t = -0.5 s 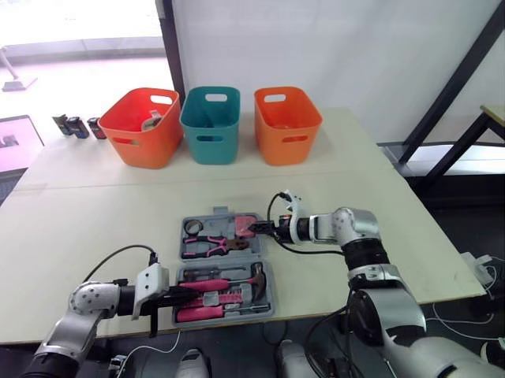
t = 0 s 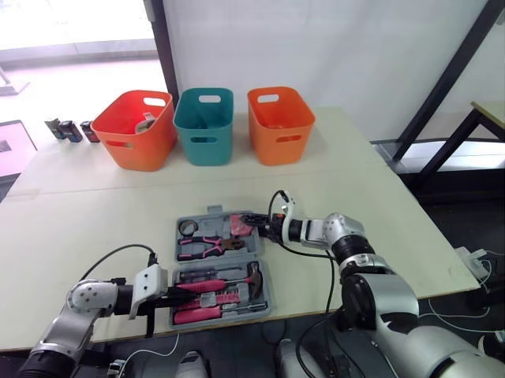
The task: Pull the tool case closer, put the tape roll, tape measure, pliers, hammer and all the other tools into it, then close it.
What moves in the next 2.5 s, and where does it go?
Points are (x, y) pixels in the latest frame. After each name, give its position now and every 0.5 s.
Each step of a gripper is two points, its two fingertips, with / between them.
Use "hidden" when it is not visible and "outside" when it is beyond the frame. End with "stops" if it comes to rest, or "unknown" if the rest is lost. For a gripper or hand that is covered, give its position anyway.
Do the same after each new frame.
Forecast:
gray tool case: (221, 270) (219, 266) (218, 266) (219, 271) (221, 284) (223, 294)
left gripper: (198, 293)/(198, 295) (198, 293)/(198, 295) (181, 275)/(182, 278) (166, 264)/(166, 267) (152, 263)/(152, 265) (140, 262)/(141, 265)
right gripper: (240, 217)/(241, 220) (241, 220)/(241, 223) (243, 222)/(243, 224) (262, 225)/(261, 233) (305, 228)/(301, 253) (340, 231)/(333, 269)

